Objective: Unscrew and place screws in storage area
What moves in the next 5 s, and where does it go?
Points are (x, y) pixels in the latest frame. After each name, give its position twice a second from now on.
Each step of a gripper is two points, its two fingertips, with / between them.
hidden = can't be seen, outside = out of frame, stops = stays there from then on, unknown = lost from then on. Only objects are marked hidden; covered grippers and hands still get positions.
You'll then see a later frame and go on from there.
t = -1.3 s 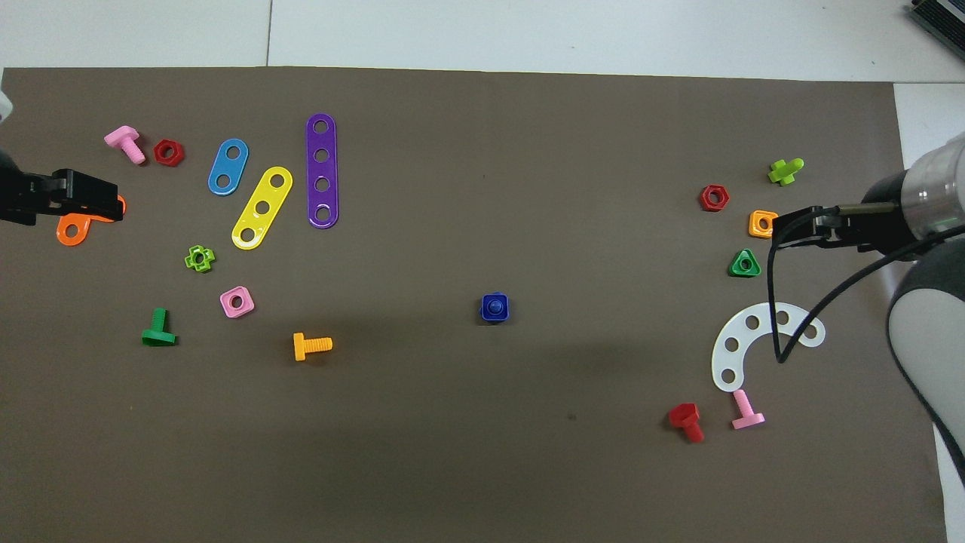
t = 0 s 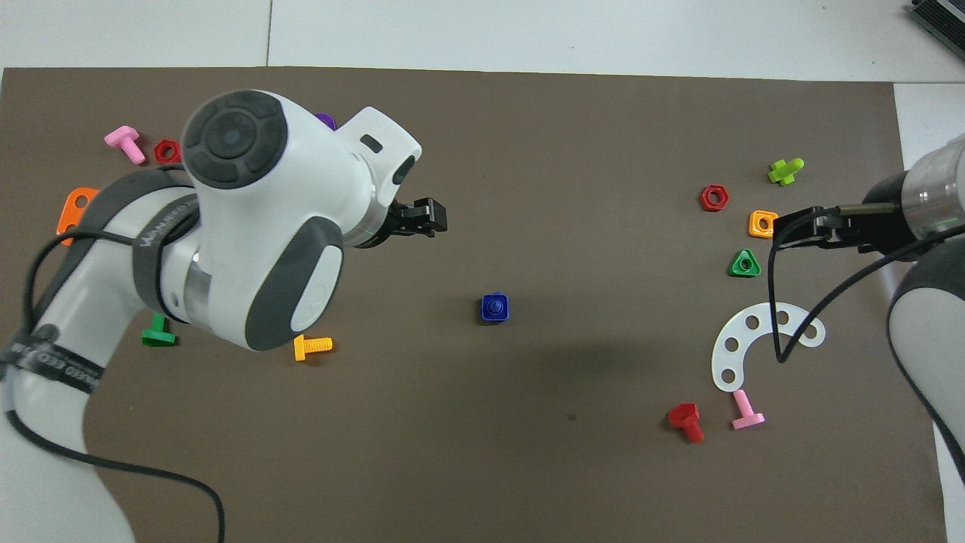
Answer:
blue square nut: (495, 308) hidden hidden hidden hidden (442, 256) (359, 248) (302, 262) (295, 274) stops
robot's left gripper: (427, 229)/(365, 236) (518, 268)/(464, 269) (516, 296)/(469, 292) (512, 300)/(478, 297) (503, 305)/(478, 303) (494, 284)/(466, 283) (366, 231)/(338, 233) (299, 261)/(273, 263) (301, 251)/(246, 256) (161, 248)/(96, 256) (101, 227)/(24, 232)
robot's right gripper: (857, 244)/(778, 243) (859, 244)/(779, 243) (859, 244)/(779, 243) (859, 244)/(780, 243) (859, 244)/(780, 243) (860, 244)/(780, 243) (807, 254)/(733, 254) (693, 261)/(628, 265) (562, 281)/(506, 283) (519, 298)/(475, 300) (503, 301)/(484, 302)

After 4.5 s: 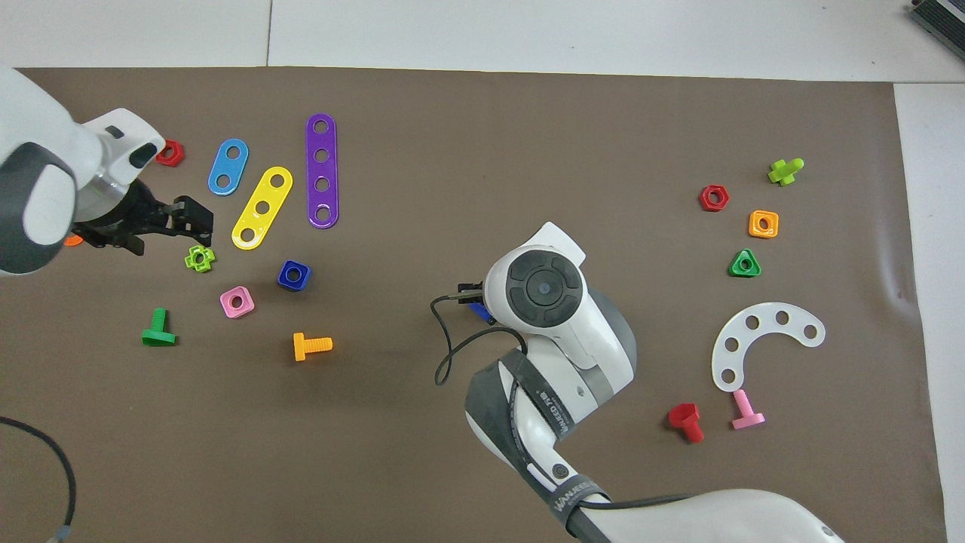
blue triangular-head screw: (482, 306) hidden hidden (612, 279) (682, 271) (689, 277) stops
robot's left gripper: (158, 249)/(94, 257) (101, 225)/(23, 231) (90, 192)/(6, 195) (113, 224)/(31, 225) (105, 217)/(21, 218) (107, 217)/(23, 218) (134, 224)/(54, 222) stops
robot's right gripper: (518, 298)/(475, 300) (503, 301)/(485, 302) (538, 283)/(526, 282) (630, 270)/(618, 270) (694, 263)/(682, 263) (702, 271)/(691, 271) (709, 271)/(685, 270) (762, 245)/(703, 243) (824, 245)/(752, 242) (862, 254)/(779, 251) (854, 260)/(773, 255)

